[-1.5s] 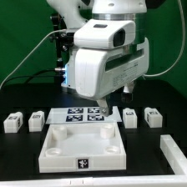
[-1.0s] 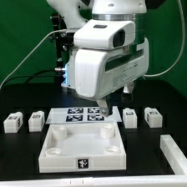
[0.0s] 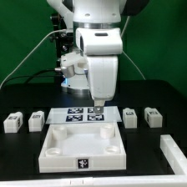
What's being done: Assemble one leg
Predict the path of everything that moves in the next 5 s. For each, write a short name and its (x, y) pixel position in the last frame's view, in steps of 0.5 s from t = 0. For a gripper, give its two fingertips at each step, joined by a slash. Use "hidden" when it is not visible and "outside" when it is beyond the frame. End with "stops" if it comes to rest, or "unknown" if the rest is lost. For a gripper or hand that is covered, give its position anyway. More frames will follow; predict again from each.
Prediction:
white square tabletop: (83, 148) (83, 148) (83, 148) (84, 148) (85, 148) (87, 148) (96, 151) (129, 159) (132, 159) stops
gripper: (97, 112)/(94, 100) (96, 115)/(92, 103) (82, 131)/(79, 119) (82, 135)/(81, 125) (81, 131)/(81, 129) (81, 131)/(81, 129) (89, 133)/(89, 132) (117, 142)/(117, 140) (121, 142)/(120, 141) (122, 147)/(119, 136) (122, 150)/(118, 134)

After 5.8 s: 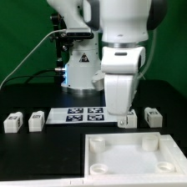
white table leg with tags: (153, 117) (153, 117) (153, 117) (153, 117) (153, 117) (153, 117) (154, 117) (154, 117) (155, 115) (153, 102) (149, 77)
gripper: (122, 127)/(125, 114) (148, 117)/(169, 109) (152, 113)/(178, 109) (152, 106)/(178, 104) (150, 106)/(175, 104) (148, 113)/(172, 111) (145, 118)/(168, 116) (151, 117)/(162, 116) (152, 117)/(162, 116) (148, 105)/(160, 103) (140, 75)/(154, 73)

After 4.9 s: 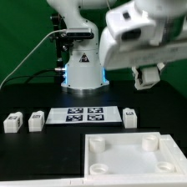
white table leg with tags: (147, 78) (151, 74) (155, 87) (159, 101) (169, 123) (170, 135) (168, 143) (165, 149) (166, 150) (168, 150) (168, 150)
gripper: (140, 81)/(153, 79) (143, 71)/(157, 69) (149, 84)/(165, 81) (149, 92)/(165, 90) (158, 117)/(175, 114) (161, 130)/(177, 126) (155, 136)/(171, 132) (155, 144)/(171, 140) (155, 144)/(172, 140) (146, 146)/(181, 138) (146, 146)/(181, 138)

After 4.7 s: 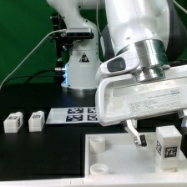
white table leg with tags: (168, 150) (168, 150) (168, 150) (168, 150) (168, 150) (168, 150) (163, 150) (164, 150) (165, 150) (167, 150) (167, 150)
gripper: (145, 146)/(181, 138) (149, 131)/(185, 124) (152, 129)/outside (152, 136)/(185, 125) (146, 135)/(183, 126) (140, 144)/(179, 136) (148, 142)/(173, 137) (155, 139)/(173, 140) (159, 137)/(171, 143) (165, 137)/(173, 144) (153, 137)/(185, 146)

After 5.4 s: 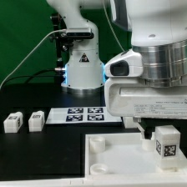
gripper: (151, 139)/outside (149, 143)/outside (159, 140)/(178, 138) (158, 138)/(172, 143) (162, 137)/(172, 143) (155, 135)/outside (148, 143)/(184, 137) (158, 145)/(175, 141) (157, 143)/(175, 144) (159, 141)/(171, 147) (165, 140)/(172, 148)

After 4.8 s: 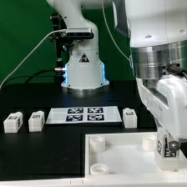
gripper: (165, 140)/(172, 147) (158, 141)/(177, 153) (148, 145)/(185, 149) (149, 146)/outside (158, 146)/(177, 145) (158, 147)/(176, 146) (156, 146)/(173, 148) (156, 145)/(174, 147) (158, 144)/(175, 147) (162, 144)/(173, 149) (160, 143)/(175, 150)

